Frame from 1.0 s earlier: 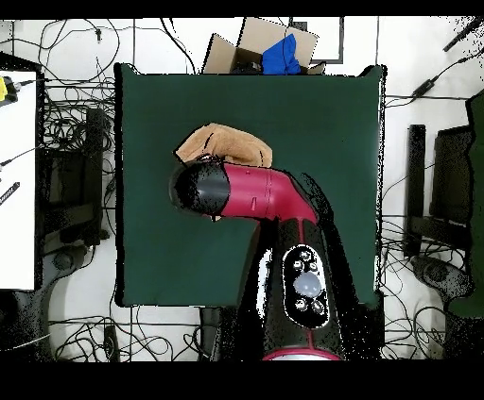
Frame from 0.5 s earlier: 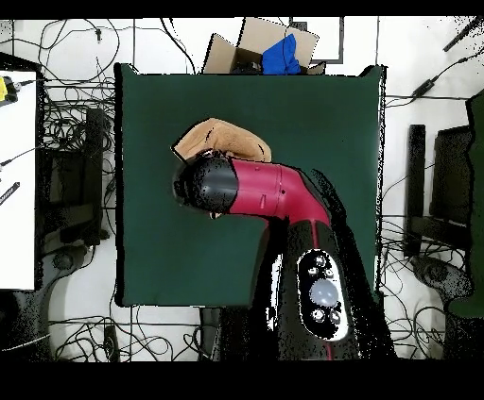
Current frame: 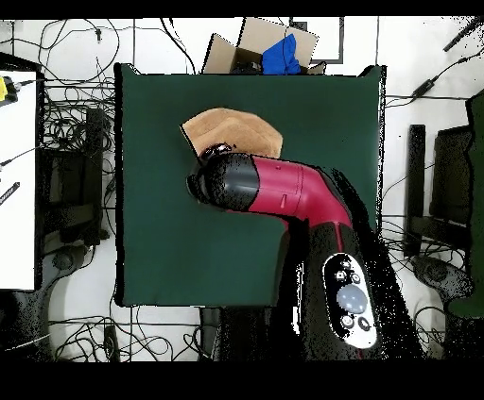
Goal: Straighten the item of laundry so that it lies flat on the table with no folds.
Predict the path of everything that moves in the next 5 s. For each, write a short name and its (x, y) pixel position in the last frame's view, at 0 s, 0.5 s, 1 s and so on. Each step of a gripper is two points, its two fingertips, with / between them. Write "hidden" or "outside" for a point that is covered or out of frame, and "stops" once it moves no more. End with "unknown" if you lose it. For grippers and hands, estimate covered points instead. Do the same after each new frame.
tan towel: (235, 157) (238, 155) (238, 155) (238, 155) (238, 155) (240, 154) (245, 153) stops
gripper: (227, 160)/(232, 168) (225, 155)/(235, 169) (217, 158)/(228, 171) (210, 164)/(222, 176) (194, 165)/(206, 174) (205, 170)/(215, 179) (228, 175)/(237, 185) (235, 171)/(245, 183) (229, 171)/(239, 183) (222, 177)/(232, 188) (225, 178)/(234, 188)

